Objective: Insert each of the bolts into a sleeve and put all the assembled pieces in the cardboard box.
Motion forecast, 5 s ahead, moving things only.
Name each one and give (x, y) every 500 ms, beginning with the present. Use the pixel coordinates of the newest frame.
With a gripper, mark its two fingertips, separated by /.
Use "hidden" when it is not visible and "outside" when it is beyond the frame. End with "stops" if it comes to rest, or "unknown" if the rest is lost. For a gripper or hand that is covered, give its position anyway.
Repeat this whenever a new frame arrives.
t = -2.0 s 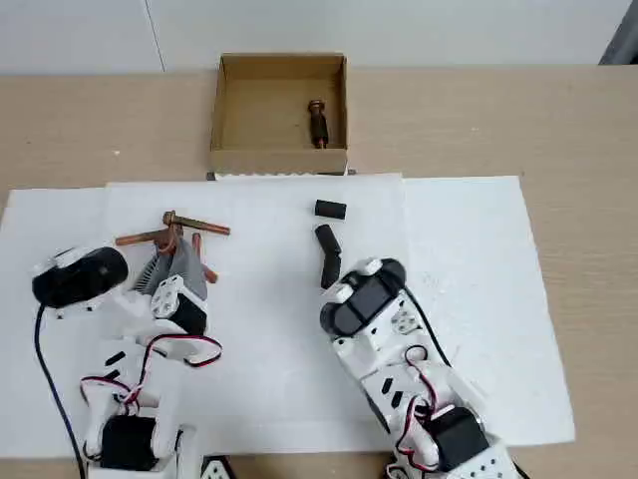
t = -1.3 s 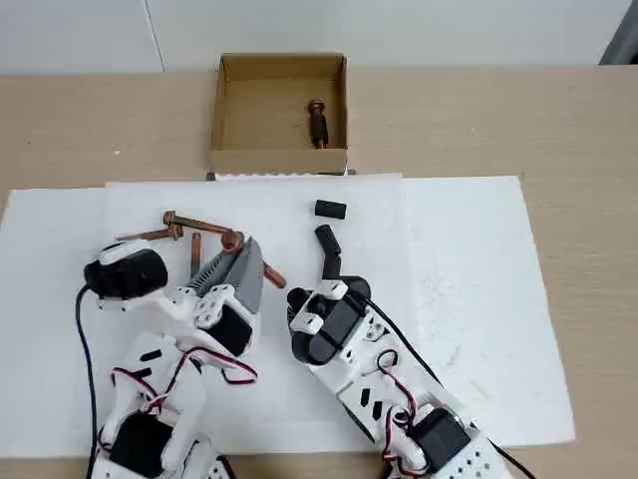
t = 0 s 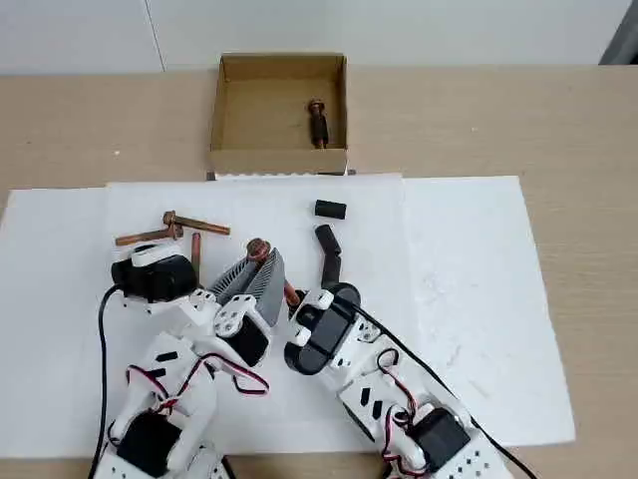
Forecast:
copper-coloured flange bolt: (277, 274) (277, 273) (276, 273) (289, 291) (302, 309) (302, 308) hidden (371, 281) (379, 235) hidden hidden
black sleeve: (303, 304) (303, 304) (302, 304) (302, 304) (302, 304) (302, 304) hidden (364, 278) (373, 230) (350, 131) hidden
left gripper: (256, 255)/(275, 249) (256, 254)/(276, 247) (254, 252)/(274, 246) (267, 273)/(285, 273) (280, 293)/(296, 299) (280, 292)/(296, 298) (255, 268)/(304, 278) (202, 263)/(223, 267) (184, 264)/(194, 265) stops
right gripper: (291, 310)/(310, 296) (291, 310)/(310, 296) (290, 310)/(309, 296) (290, 310)/(309, 296) (290, 310)/(309, 296) (290, 310)/(309, 296) (290, 311)/(309, 297) (331, 286)/(355, 277) (355, 232)/(383, 224) (329, 129)/(354, 123) (299, 96)/(317, 100)

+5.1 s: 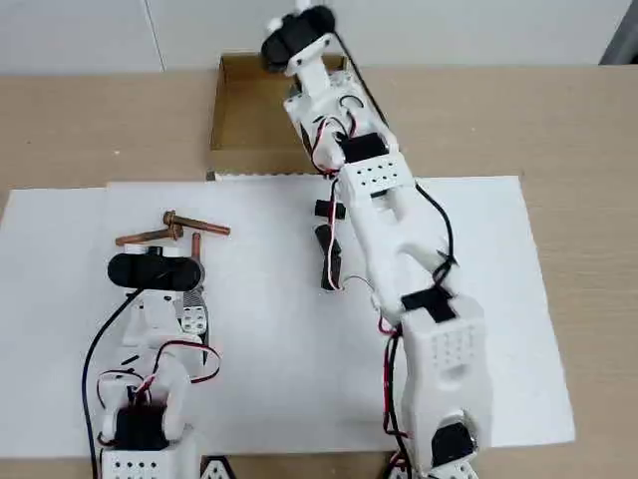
black sleeve: (330, 210) (330, 210) (330, 210) hidden hidden hidden hidden hidden (342, 203) (376, 187) (411, 184)
right gripper: (293, 90)/(310, 96) (286, 98)/(307, 106) (288, 113)/(309, 125) (301, 140)/(318, 157) (315, 167)/(327, 189) (324, 185)/(331, 209) (326, 191)/(330, 213) (328, 196)/(329, 216) (340, 196)/(344, 211) (368, 187)/(383, 191) (399, 188)/(423, 184)

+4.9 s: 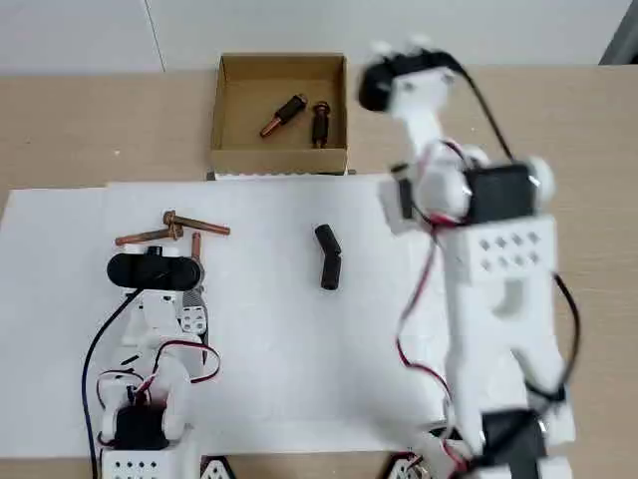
copper-coloured flange bolt: (150, 237) (150, 237) (150, 237) hidden hidden hidden (150, 237) (150, 237) (150, 237) hidden (191, 167)
black sleeve: (403, 175) (443, 219) (482, 264) (497, 280) (495, 279) (493, 277) (493, 271) (485, 271) (481, 271) (481, 271) (485, 276)
left gripper: (188, 267)/(198, 268) (169, 259)/(182, 260) (150, 250)/(166, 252) (143, 238)/(161, 246) (143, 223)/(164, 241) (143, 208)/(166, 236) (138, 214)/(152, 240) (147, 223)/(156, 242) (159, 220)/(165, 233) (170, 198)/(179, 211) (201, 154)/(213, 165)
right gripper: (391, 180)/(415, 175) (430, 223)/(454, 222) (470, 267)/(494, 269) (484, 284)/(508, 286) (482, 283)/(506, 285) (480, 281)/(504, 283) (479, 274)/(504, 277) (472, 274)/(497, 276) stops

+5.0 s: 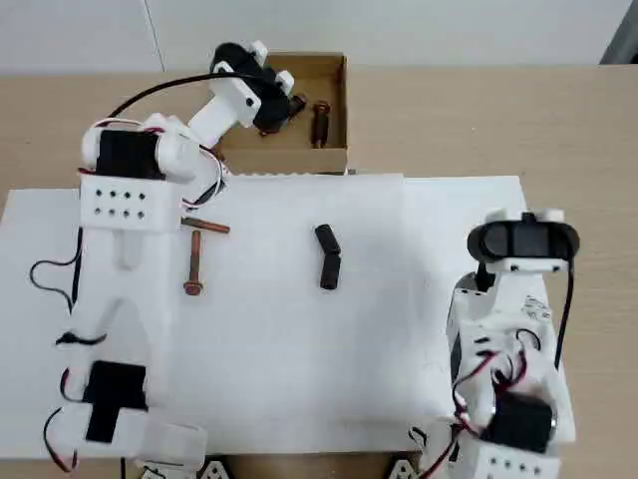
copper-coloured flange bolt: (191, 167) (211, 171) (235, 195) (212, 247) (185, 285) (199, 284) (239, 270) (250, 263) (250, 261) (263, 274) (280, 289)
black sleeve: (485, 276) hidden hidden hidden hidden (317, 282) (304, 292) (297, 298) stops
left gripper: (201, 154)/(213, 165) (219, 154)/(235, 163) (242, 176)/(261, 184) (223, 219)/(246, 221) (183, 260)/(207, 257) (181, 265)/(202, 260) (219, 253)/(238, 245) (229, 246)/(248, 237) (229, 245)/(248, 236) (242, 257)/(261, 248) (258, 272)/(277, 265)
right gripper: (471, 273)/(497, 274) (459, 278)/(486, 278) (437, 278)/(463, 275) (412, 283)/(438, 277) (375, 293)/(400, 284) (326, 296)/(350, 282) (295, 303)/(315, 288) (289, 309)/(309, 294) stops

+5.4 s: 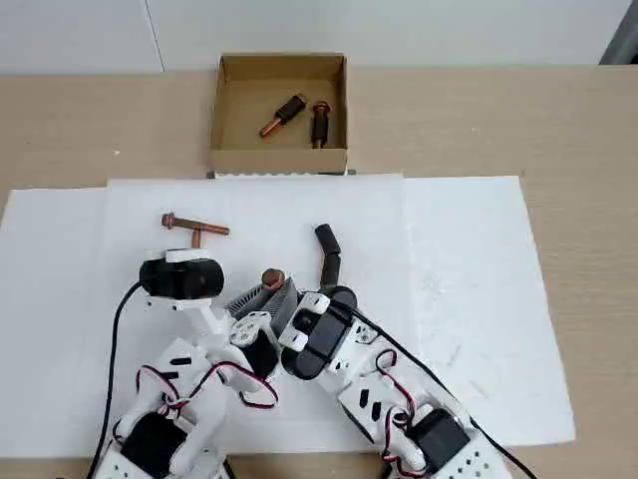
copper-coloured flange bolt: (293, 301) (300, 309) (314, 303) (372, 284) (423, 271) hidden hidden hidden hidden hidden hidden
black sleeve: (299, 302) hidden (313, 288) (365, 276) (419, 253) (412, 199) (398, 144) hidden hidden hidden hidden
left gripper: (270, 284)/(290, 277) (266, 274)/(306, 277) (250, 260)/(283, 264) (214, 258)/(231, 259) (190, 265)/(200, 266) stops
right gripper: (288, 311)/(308, 296) (288, 311)/(308, 296) (298, 304)/(318, 289) (352, 283)/(377, 274) (402, 256)/(431, 252) (396, 203)/(424, 200) (369, 146)/(394, 141) (331, 131)/(354, 125) (299, 119)/(323, 111) (296, 123)/(325, 114) (303, 138)/(332, 130)

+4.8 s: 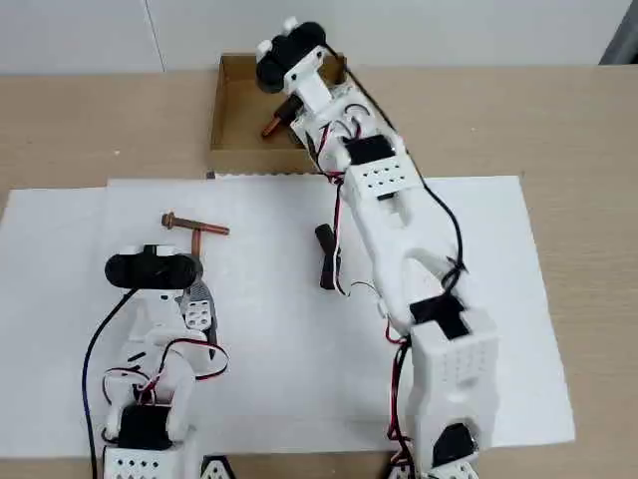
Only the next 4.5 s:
black sleeve: (328, 239) (328, 239) (328, 239) (328, 239) hidden hidden hidden (419, 128) (439, 211) (455, 291)
right gripper: (296, 128)/(325, 119) (313, 154)/(342, 147) (309, 206)/(337, 198) (312, 241)/(340, 231) (313, 222)/(339, 214) (313, 204)/(337, 197) (329, 181)/(352, 175) (405, 136)/(432, 131) (424, 218)/(453, 215) (439, 293)/(467, 294)

